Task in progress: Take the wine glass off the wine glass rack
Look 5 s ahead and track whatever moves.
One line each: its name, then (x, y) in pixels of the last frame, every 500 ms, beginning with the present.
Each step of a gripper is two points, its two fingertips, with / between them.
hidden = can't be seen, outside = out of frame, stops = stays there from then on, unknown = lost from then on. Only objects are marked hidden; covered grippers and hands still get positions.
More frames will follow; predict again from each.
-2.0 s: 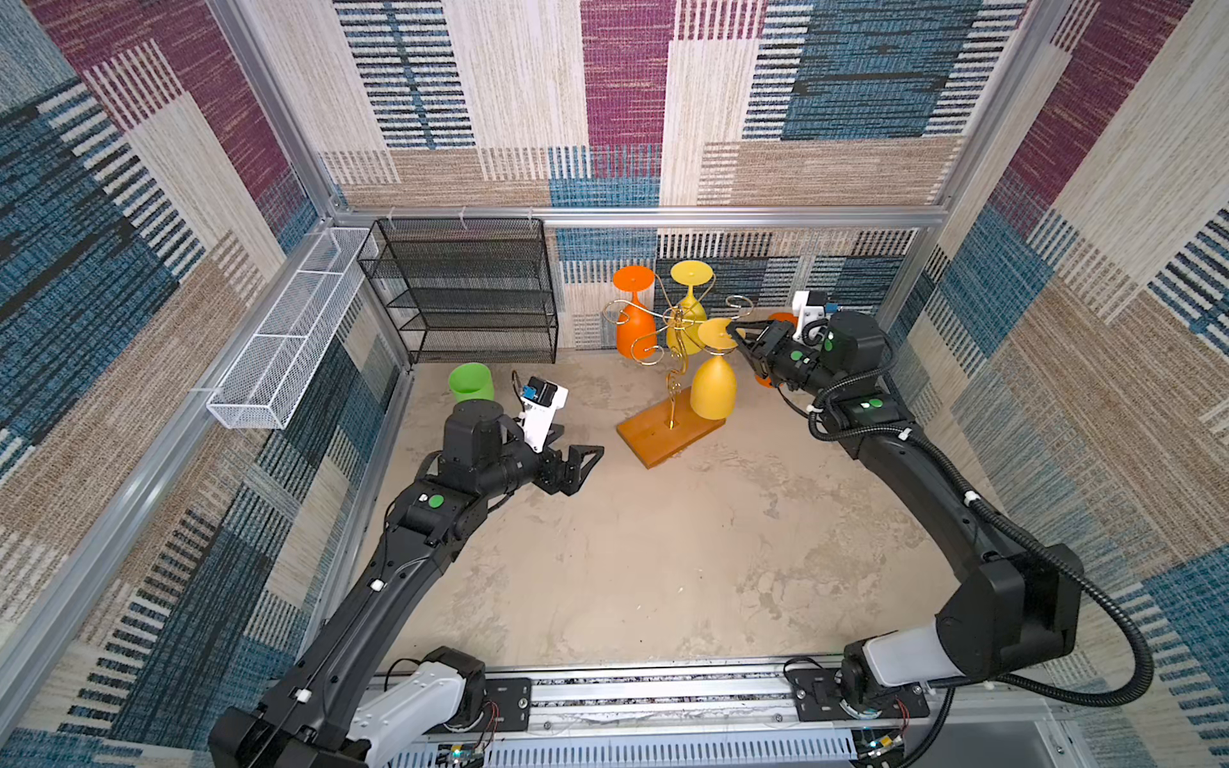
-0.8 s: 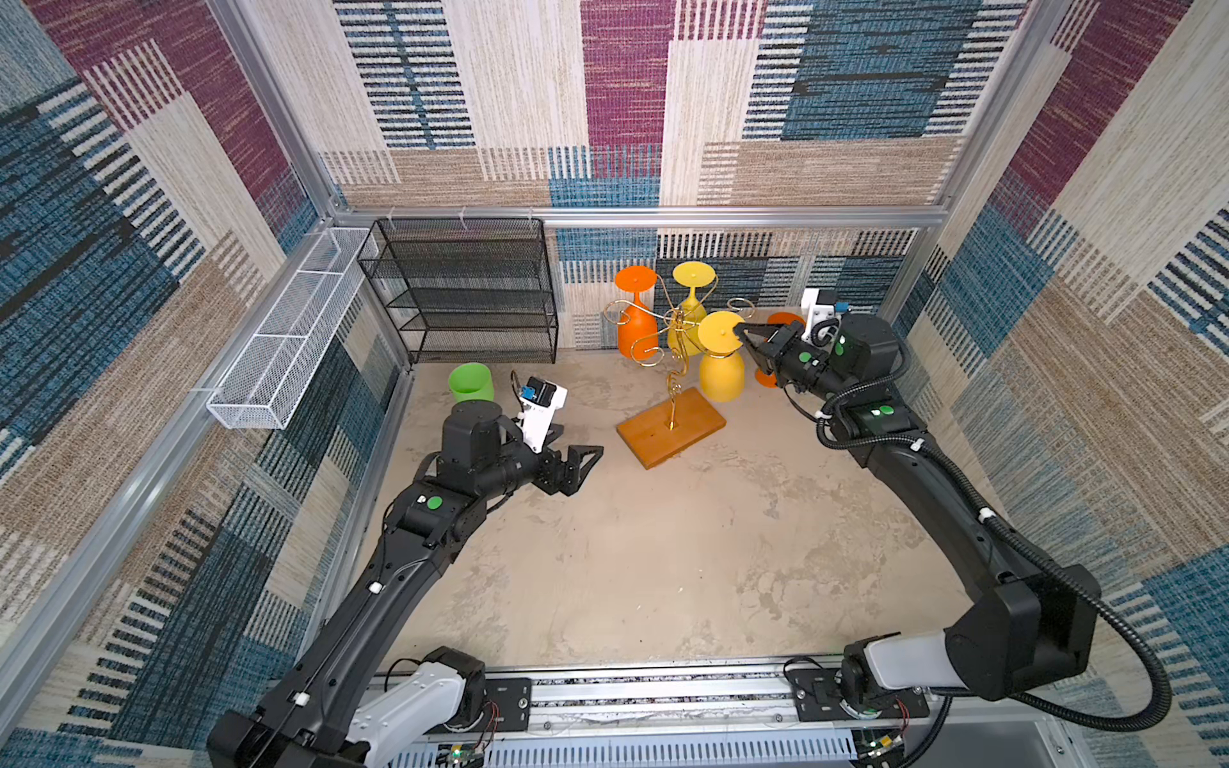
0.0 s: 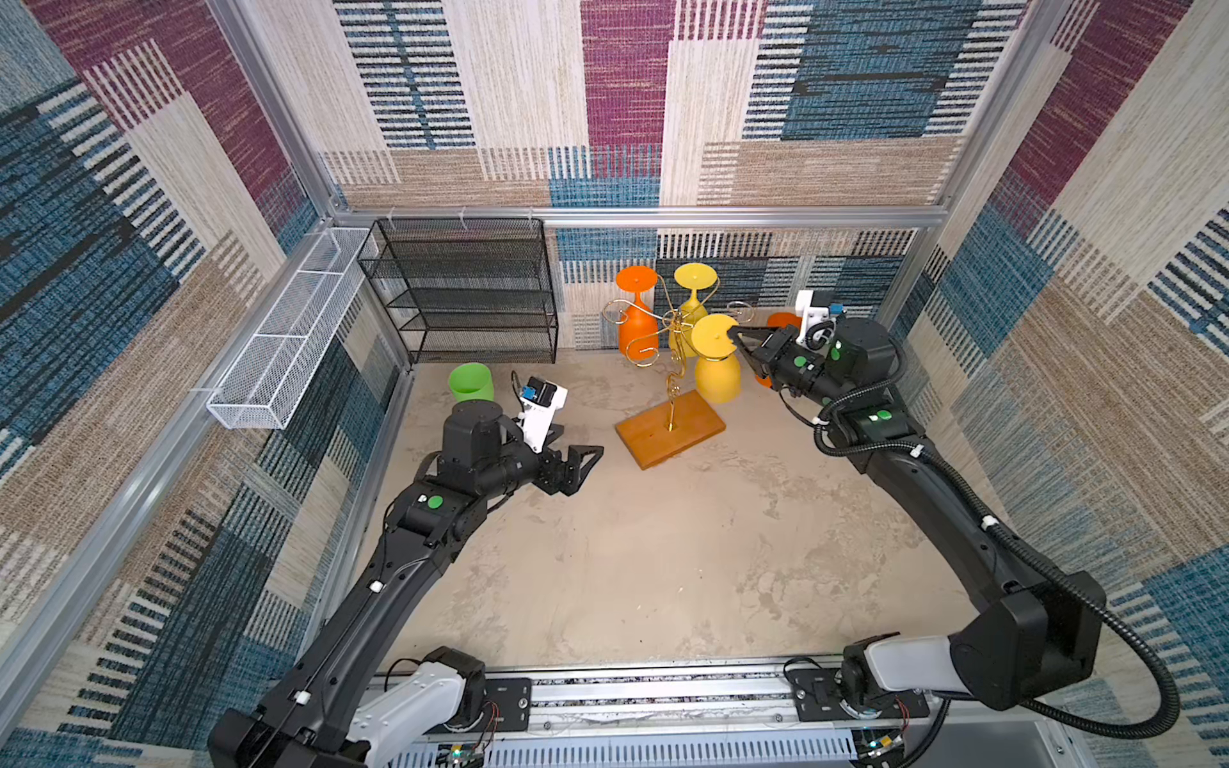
robot's right gripper: (730, 330)/(730, 332) (716, 324)/(717, 325) (721, 307)/(722, 308) (730, 309)/(731, 310) (734, 322)/(734, 323) (730, 327)/(730, 328) (717, 326)/(718, 327) (720, 333)/(720, 334) stops

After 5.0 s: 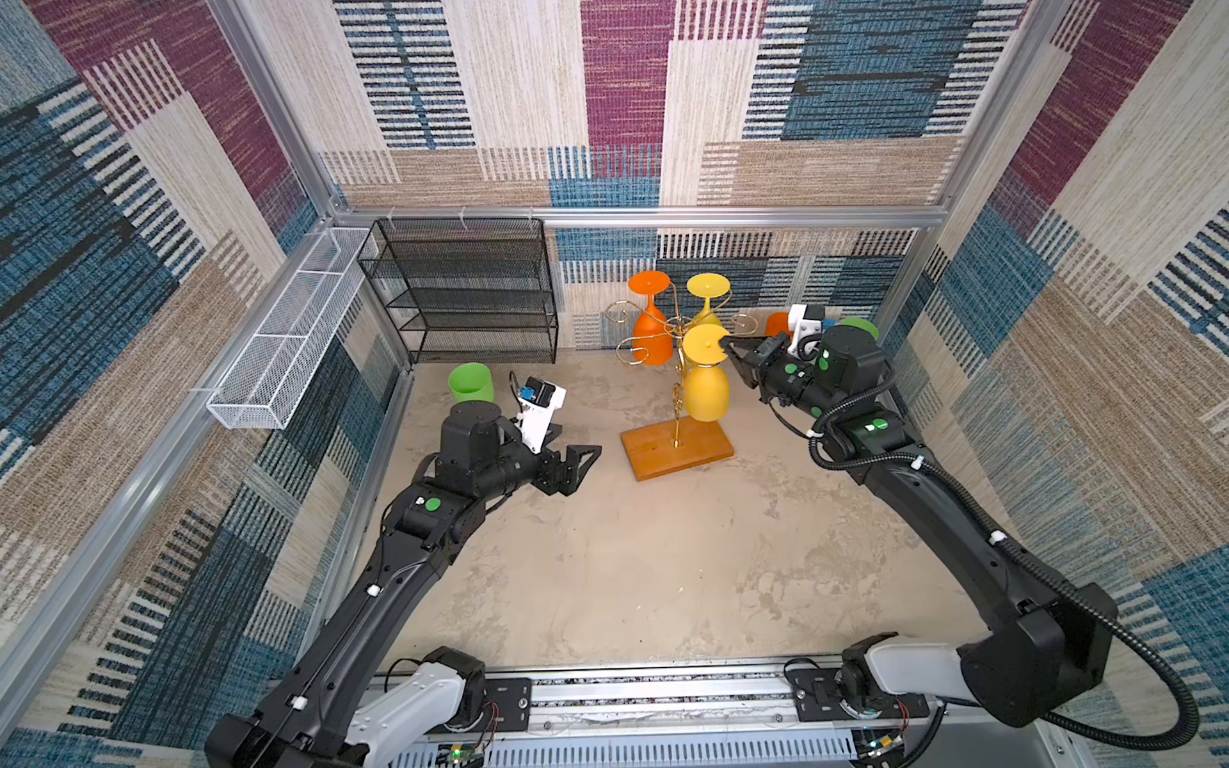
yellow wine glass: (705, 376) (702, 381) (700, 388) (699, 391) (696, 394) (693, 406) (694, 417) stops
yellow wine glass: (707, 323) (712, 326) (715, 331) (718, 335) (719, 339) stops
robot's left gripper: (562, 429)/(599, 450) (562, 429)/(599, 450) (563, 430)/(600, 450) (566, 431)/(603, 452) (568, 431)/(605, 454) (569, 432)/(606, 455) (564, 408)/(603, 419) (570, 409)/(597, 387) (598, 388)/(609, 365) (610, 380)/(619, 362) (628, 366)/(630, 363)
robot's right gripper: (721, 340)/(722, 341) (716, 344)/(716, 345) (714, 352)/(714, 353) (715, 356)/(715, 357) (710, 359)/(711, 360) (707, 371)/(708, 372) (710, 385)/(710, 386) stops

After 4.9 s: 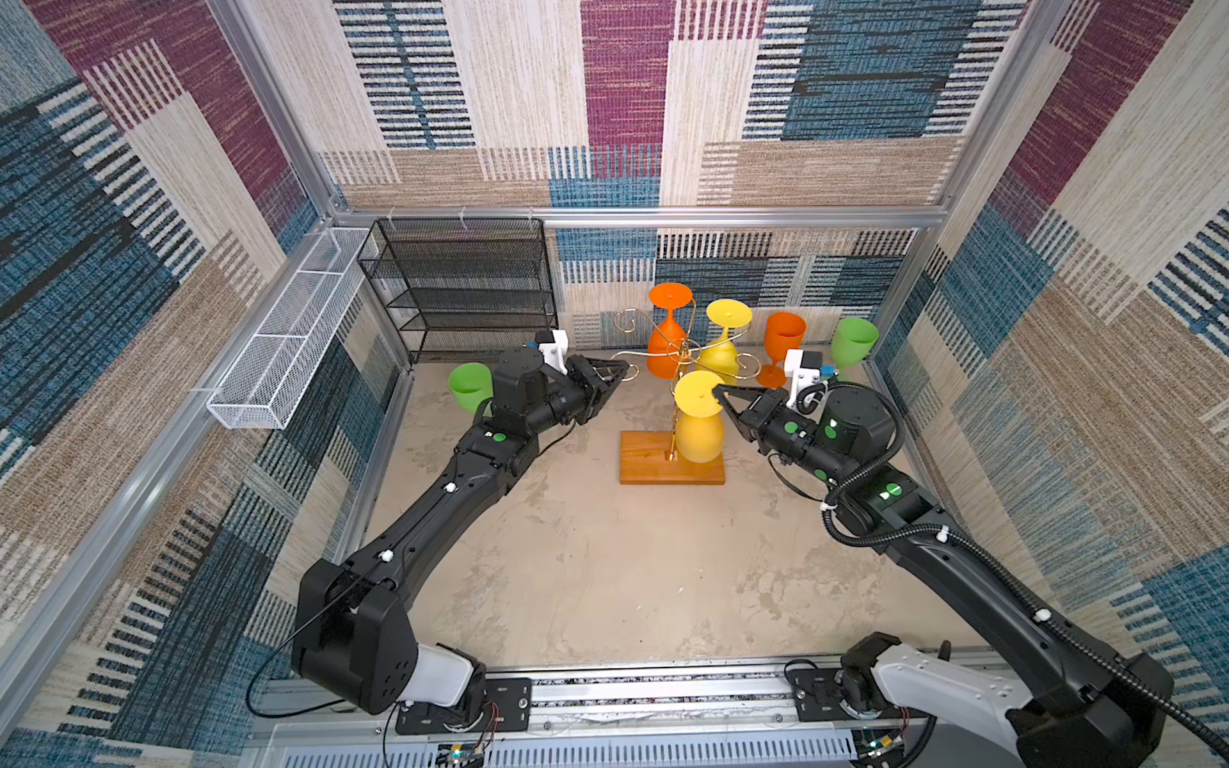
yellow wine glass: (699, 419) (699, 419) (695, 422) (685, 415) (691, 399) (699, 386) (699, 388) (680, 407) (674, 404) (677, 396) (683, 387)
robot's right gripper: (715, 389)/(716, 390) (717, 390)/(717, 391) (713, 392)/(713, 393) (701, 383)/(701, 384) (707, 366)/(708, 367) (711, 358)/(712, 359) (714, 361)/(714, 362) (699, 380)/(699, 381) (684, 369)/(684, 370) (681, 363)/(682, 364) (678, 356)/(679, 357)

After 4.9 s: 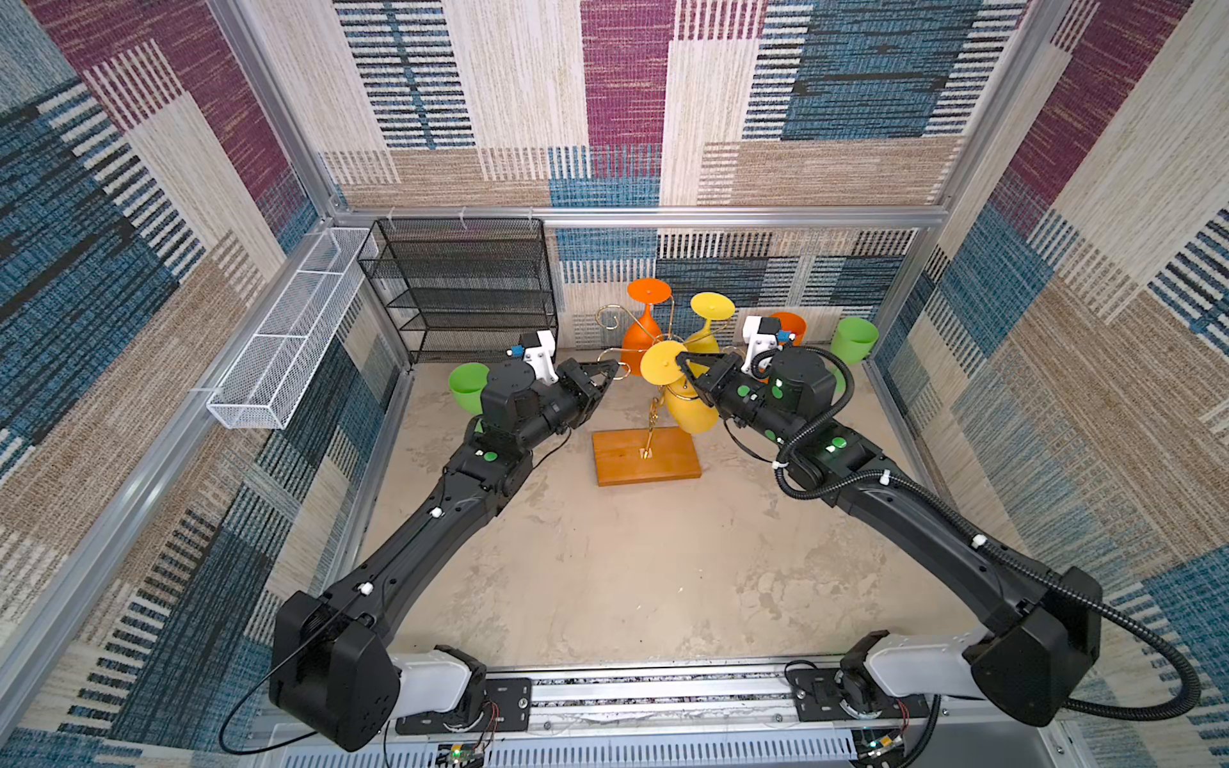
yellow wine glass: (682, 390) (689, 376) (691, 380) (707, 386) (716, 390) (715, 391) (719, 392) (743, 389) (748, 372) (680, 369) (625, 381)
robot's left gripper: (616, 367)/(617, 365) (615, 368)/(617, 365) (615, 367)/(616, 364) (614, 363)/(615, 361) (603, 363)/(604, 361) (595, 362)/(598, 358) (584, 372)/(599, 358) (578, 380)/(600, 362) (562, 386)/(590, 368) (513, 407)/(536, 382) (524, 424)/(539, 393)
robot's right gripper: (677, 357)/(678, 358) (692, 349)/(692, 350) (702, 358)/(703, 358) (722, 373)/(722, 373) (729, 381)/(730, 382) (728, 382)/(728, 383) (734, 386)/(735, 386) (747, 389)/(748, 389) (760, 368)/(761, 368) (625, 421)/(627, 420) (584, 454)/(585, 452)

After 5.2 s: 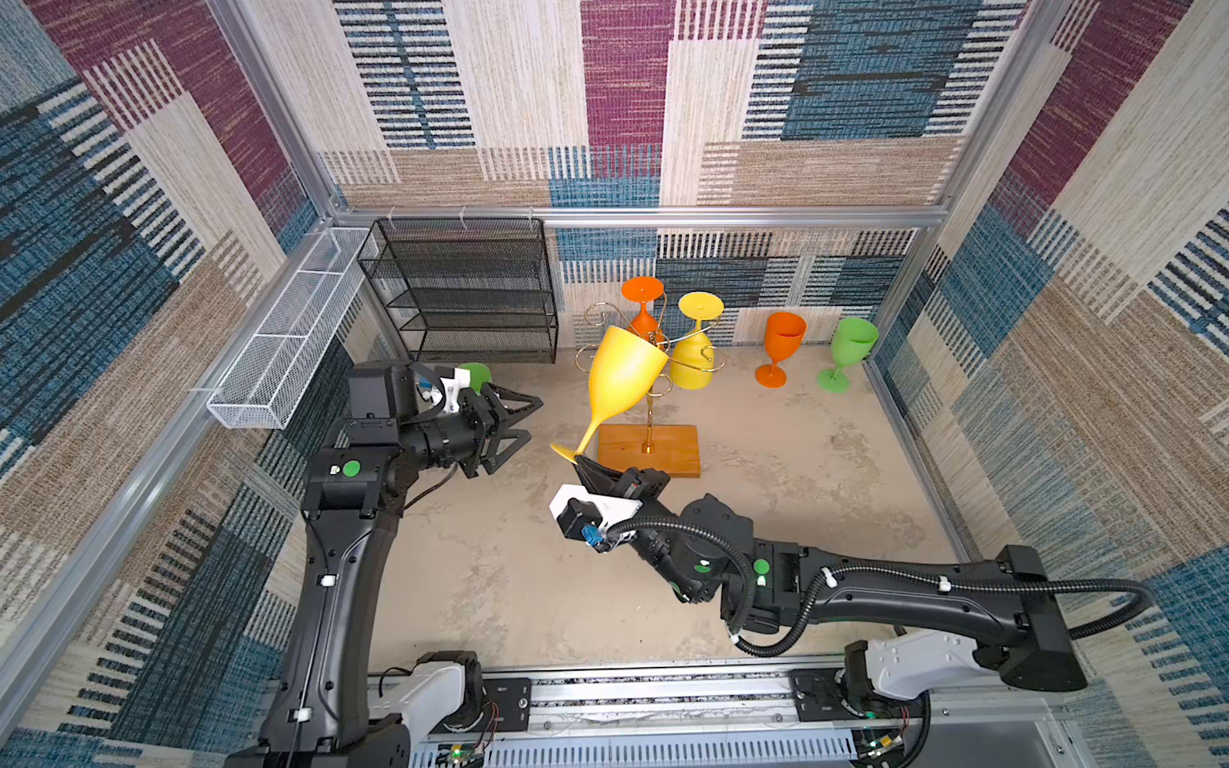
yellow wine glass: (616, 382) (601, 389) (599, 389) (601, 390) (604, 396) (604, 404) (601, 411) (605, 410) (633, 449) (714, 480) (795, 455)
robot's left gripper: (529, 433)/(540, 401) (545, 447)/(553, 418) (551, 442)/(554, 431) (550, 432)/(551, 429) (549, 423)/(550, 421) (552, 426)/(553, 424) (551, 426)/(552, 424) (547, 427)/(554, 415) (526, 426)/(552, 397) stops
robot's right gripper: (575, 461)/(577, 460) (562, 465)/(563, 464) (560, 460)/(560, 459) (556, 466)/(565, 449) (594, 458)/(628, 412) (614, 391)/(637, 363) (589, 411)/(602, 393) (598, 410)/(599, 408) (629, 451)/(630, 449) (707, 475)/(708, 474) (793, 430)/(794, 430)

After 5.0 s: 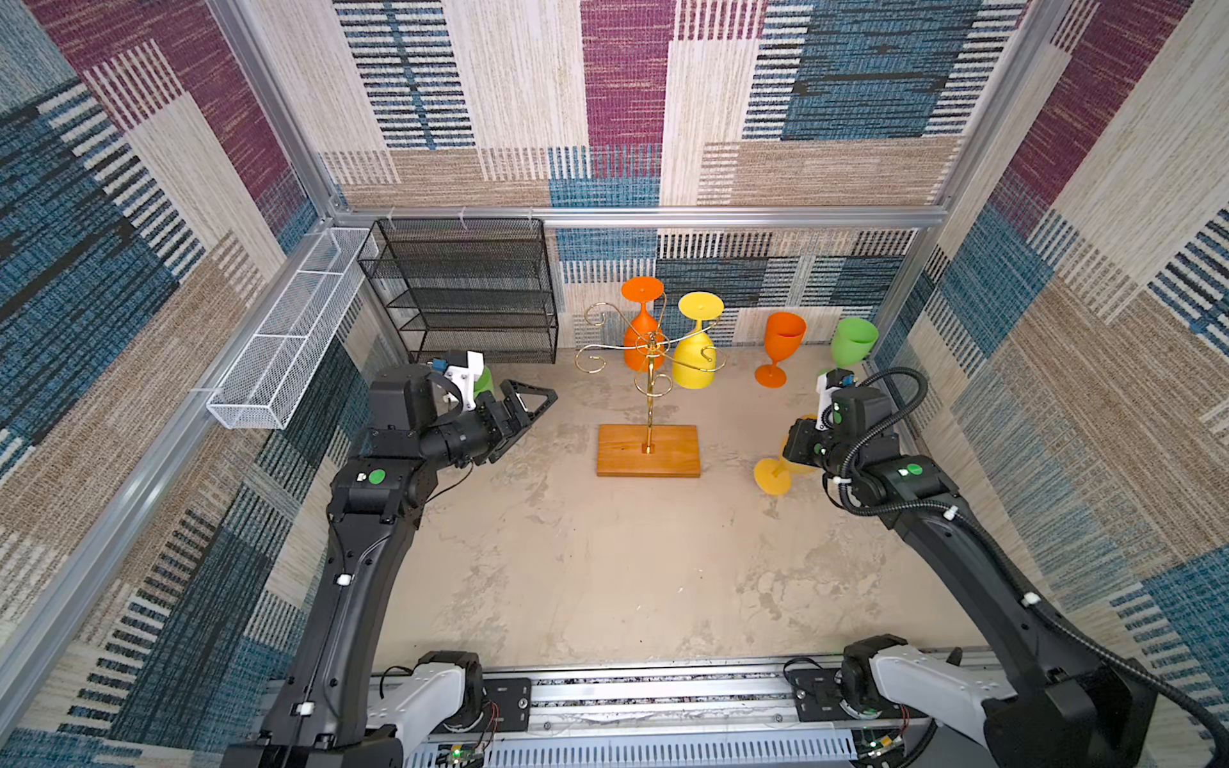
yellow wine glass: (795, 455) (833, 419) (841, 401) stops
robot's left gripper: (529, 421)/(554, 395) (530, 419)/(556, 394) (528, 418)/(555, 395) (522, 420)/(553, 396) (514, 411)/(549, 386) (512, 398)/(548, 376) (538, 403)/(582, 395) (534, 407)/(581, 407) stops
robot's right gripper: (793, 430)/(794, 430) (835, 398)/(836, 398) (846, 376)/(847, 376) (829, 373)/(847, 378) (833, 338)/(879, 349) (797, 314)/(847, 320) (745, 302)/(786, 304) (711, 277)/(736, 288) (716, 290)/(731, 303) (706, 296)/(713, 303) (706, 297)/(707, 299)

